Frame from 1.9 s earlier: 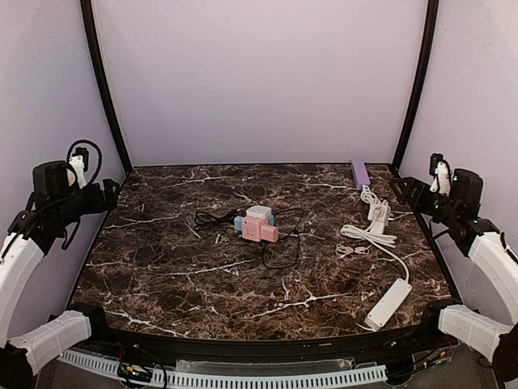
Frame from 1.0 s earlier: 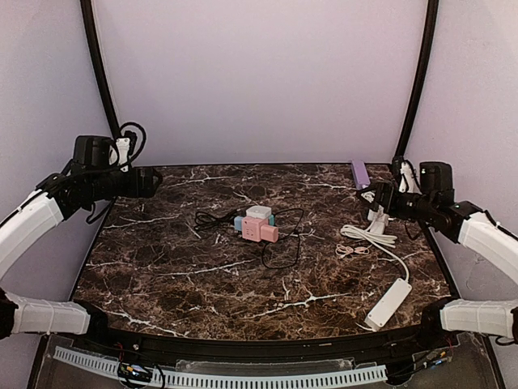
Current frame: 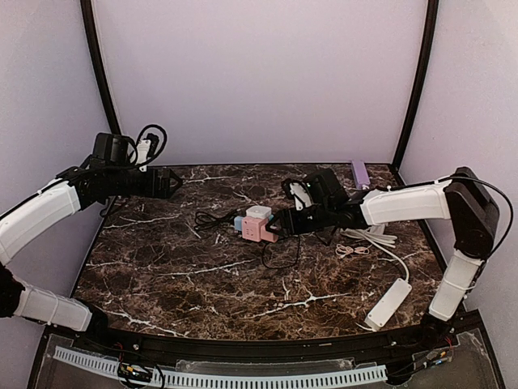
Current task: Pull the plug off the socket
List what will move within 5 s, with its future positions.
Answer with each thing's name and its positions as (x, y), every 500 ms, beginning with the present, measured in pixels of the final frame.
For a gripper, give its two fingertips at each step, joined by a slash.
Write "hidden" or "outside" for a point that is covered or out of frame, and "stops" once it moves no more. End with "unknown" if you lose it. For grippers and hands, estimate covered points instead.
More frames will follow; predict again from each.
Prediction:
pink cube socket: (254, 229) (254, 229) (254, 229) (254, 229) (254, 227) (249, 231) (240, 239) (234, 243) (231, 244) stops
small pink plug: (270, 233) (270, 233) (270, 233) (270, 233) (269, 233) (263, 237) (255, 245) (249, 249) (245, 250) stops
white plug adapter: (259, 213) (259, 213) (259, 213) (259, 213) (260, 213) (254, 215) (245, 222) (239, 226) (237, 227) stops
light blue charger with cable: (240, 223) (240, 223) (240, 223) (240, 223) (242, 221) (236, 225) (228, 233) (221, 237) (218, 238) stops
teal charger with cable: (268, 220) (268, 220) (268, 220) (268, 220) (269, 220) (263, 224) (255, 231) (249, 235) (246, 237) stops
robot's left gripper: (155, 180)/(182, 183) (155, 182)/(181, 184) (155, 183)/(182, 185) (155, 183)/(182, 185) (157, 184)/(183, 186) (172, 193)/(196, 195) (208, 223)/(227, 225) (217, 238)/(232, 238) (219, 242)/(235, 242) (219, 243)/(232, 244) (219, 243)/(231, 244)
robot's right gripper: (268, 227)/(287, 225) (265, 232)/(281, 230) (263, 232)/(274, 230) (263, 233)/(272, 231) (264, 233)/(270, 231) (261, 234)/(267, 232) (246, 247)/(253, 244) (243, 246)/(250, 243) (239, 247)/(246, 244) stops

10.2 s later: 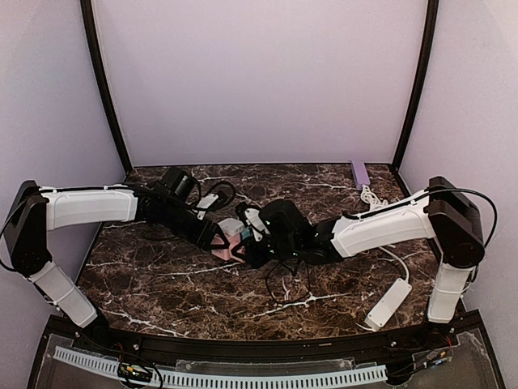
pink cube socket: (225, 246) (225, 243) (223, 242) (221, 243) (220, 243) (213, 237) (205, 214) (204, 198) stops
small pink plug: (239, 254) (237, 252) (236, 252) (236, 252) (236, 252) (240, 248) (238, 248) (226, 261) (218, 279) (218, 282) (219, 284)
white plug adapter: (231, 226) (230, 224) (228, 223) (227, 224) (225, 224) (218, 219) (207, 195) (203, 179) (204, 182) stops
light blue charger with cable: (213, 237) (213, 234) (211, 233) (210, 233) (208, 234) (201, 229) (195, 224) hidden hidden hidden hidden
teal charger with cable: (244, 234) (242, 231) (241, 231) (240, 232) (238, 232) (230, 227) (219, 204) (218, 187) (219, 189) stops
robot's left gripper: (214, 239)/(226, 244) (213, 235)/(225, 241) (211, 235)/(224, 241) (212, 235)/(224, 241) (211, 238)/(223, 244) (202, 233)/(215, 238) (189, 215)/(202, 217) (193, 193)/(204, 193) (193, 198)/(204, 199) stops
robot's right gripper: (234, 252)/(241, 248) (233, 249)/(240, 246) (232, 249)/(240, 246) (231, 249)/(239, 246) (231, 252)/(237, 248) (238, 246)/(246, 243) (240, 241)/(247, 238) (220, 268)/(226, 265) (215, 278)/(221, 275) (212, 281)/(224, 276) (210, 275)/(235, 265)

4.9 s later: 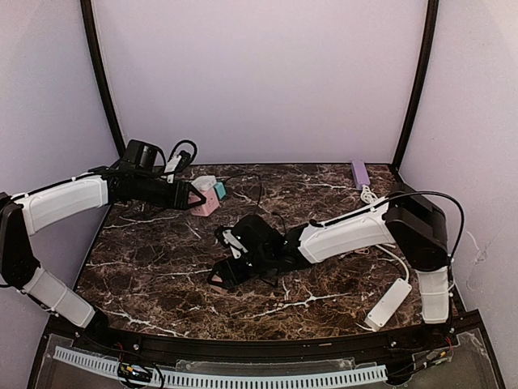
pink cube socket: (204, 202) (208, 201) (225, 218) (227, 222) (231, 226) (232, 229) (232, 232) (232, 233) (232, 233) (237, 242) (243, 246)
white plug adapter: (204, 183) (207, 182) (227, 197) (230, 200) (232, 204) (233, 206) (233, 208) (232, 208) (232, 208) (238, 216) (244, 221)
light blue charger with cable: hidden hidden (212, 204) (214, 207) (217, 210) (219, 213) (219, 216) (219, 217) (219, 217) (226, 225) (231, 230)
teal charger with cable: (219, 190) (224, 189) (245, 206) (249, 211) (252, 216) (254, 221) (254, 225) (254, 227) (253, 228) (259, 236) (265, 241)
robot's left gripper: (192, 200)/(204, 200) (197, 198)/(207, 201) (213, 211)/(222, 219) (215, 214)/(223, 223) (219, 218)/(226, 228) (221, 222)/(229, 231) (221, 227)/(229, 236) (220, 226)/(228, 235) (220, 227)/(228, 236) (215, 217)/(232, 227) (208, 238)/(222, 225)
robot's right gripper: (210, 280)/(232, 270) (224, 237)/(252, 231) (243, 208)/(264, 209) (235, 214)/(251, 216) (236, 210)/(251, 213) (234, 205)/(248, 207) (229, 208)/(242, 209) (225, 218)/(236, 217) (225, 218)/(234, 217) (233, 222)/(238, 221) (240, 231)/(245, 230)

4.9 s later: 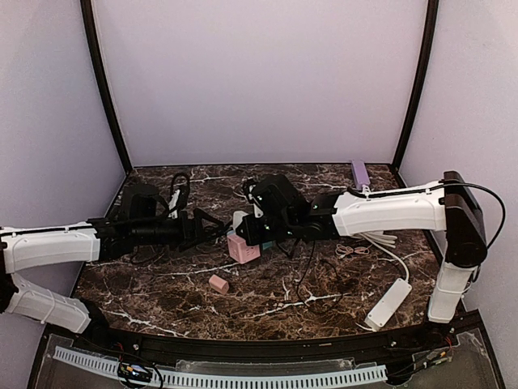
pink cube socket: (244, 247) (239, 237) (237, 230) (234, 229) (234, 229) (235, 232) (235, 234) (236, 234) (236, 235) (236, 238) (236, 240)
white plug adapter: (244, 223) (242, 211) (240, 204) (237, 203) (237, 202) (239, 204) (243, 207) (243, 207) (244, 209) (246, 211) (247, 213)
light blue charger with cable: (231, 231) (228, 221) (227, 214) (225, 213) (224, 212) (225, 214) (227, 216) (227, 215) (228, 215) stops
teal charger with cable: (265, 242) (261, 233) (259, 226) (257, 225) (257, 225) (257, 228) (259, 232) (259, 233) hidden hidden hidden
robot's left gripper: (207, 236)/(223, 225) (216, 243)/(225, 223) (221, 240)/(227, 219) (223, 234)/(227, 213) (224, 233)/(228, 216) (225, 234)/(229, 218) (226, 235)/(230, 220) (226, 235)/(229, 219) (227, 234)/(230, 219) (225, 237)/(230, 223) (225, 238)/(230, 224)
robot's right gripper: (239, 231)/(245, 230) (237, 218)/(243, 218) (235, 211)/(240, 211) (232, 210)/(238, 209) (232, 209)/(238, 209) (234, 212)/(240, 211) (239, 214)/(245, 215) (238, 215)/(244, 215) (238, 216)/(244, 215) (242, 220)/(248, 220) (243, 222)/(248, 222)

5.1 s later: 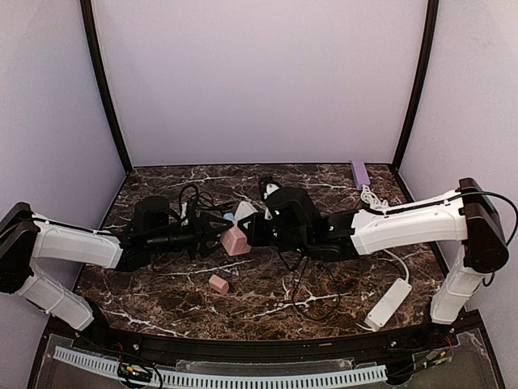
pink cube socket: (236, 240) (235, 238) (235, 238) (236, 237) (236, 238) (234, 240) (217, 219) (211, 201) (205, 195) stops
white plug adapter: (247, 214) (245, 211) (246, 212) (248, 211) (248, 209) (249, 200) (259, 208) (246, 263) (238, 282) (232, 289) (233, 295)
light blue charger with cable: (229, 219) (229, 217) (229, 217) (230, 216) (231, 216) (227, 221) (213, 201) (213, 181) (209, 174) stops
teal charger with cable: hidden hidden hidden hidden hidden (255, 243) (238, 223) (233, 207) (227, 202) (227, 204) (226, 207)
robot's left gripper: (225, 238)/(230, 224) (225, 236)/(231, 222) (224, 237)/(230, 223) (225, 235)/(230, 222) (225, 236)/(231, 222) (222, 240)/(229, 227) (202, 207)/(210, 196) (201, 194)/(208, 189) (195, 186)/(201, 184) stops
robot's right gripper: (242, 222)/(248, 223) (240, 221)/(247, 220) (243, 221)/(249, 222) (243, 220)/(249, 221) (242, 217)/(248, 217) (241, 209)/(248, 209) (258, 217)/(264, 216) (244, 273)/(249, 271) (236, 291)/(241, 289) (229, 294)/(243, 290) (235, 288)/(262, 280)

